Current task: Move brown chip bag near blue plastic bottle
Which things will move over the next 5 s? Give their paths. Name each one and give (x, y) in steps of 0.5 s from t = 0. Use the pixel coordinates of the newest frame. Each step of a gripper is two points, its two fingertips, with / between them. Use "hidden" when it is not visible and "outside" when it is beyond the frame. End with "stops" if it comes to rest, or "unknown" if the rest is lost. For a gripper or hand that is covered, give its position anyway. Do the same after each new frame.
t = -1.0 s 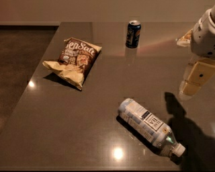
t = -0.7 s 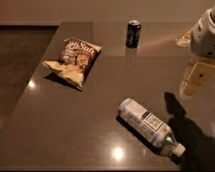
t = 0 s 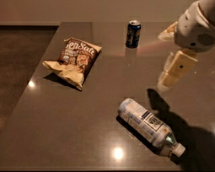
brown chip bag: (74, 62) (74, 62) (74, 62) (74, 62) (74, 62) (74, 62) (73, 62) (72, 63) (71, 65) (81, 72) (90, 80)
robot gripper: (161, 89)/(159, 37) (126, 80)/(135, 37) (96, 75)/(116, 38) (80, 71)/(107, 42) (68, 70)/(104, 48) (63, 73)/(100, 54) (65, 75)/(91, 60) (70, 74)/(82, 65) (74, 72)/(78, 68) (84, 74)/(87, 71) (93, 80)/(96, 77)

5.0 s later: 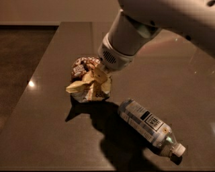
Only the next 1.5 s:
brown chip bag: (90, 80) (98, 84) (101, 88) (102, 92)
plastic bottle with blue label: (149, 126) (149, 126) (151, 126) (154, 127)
robot gripper: (93, 80)/(96, 77) (100, 85)/(103, 82) (99, 91)/(110, 80) (93, 99)/(117, 74)

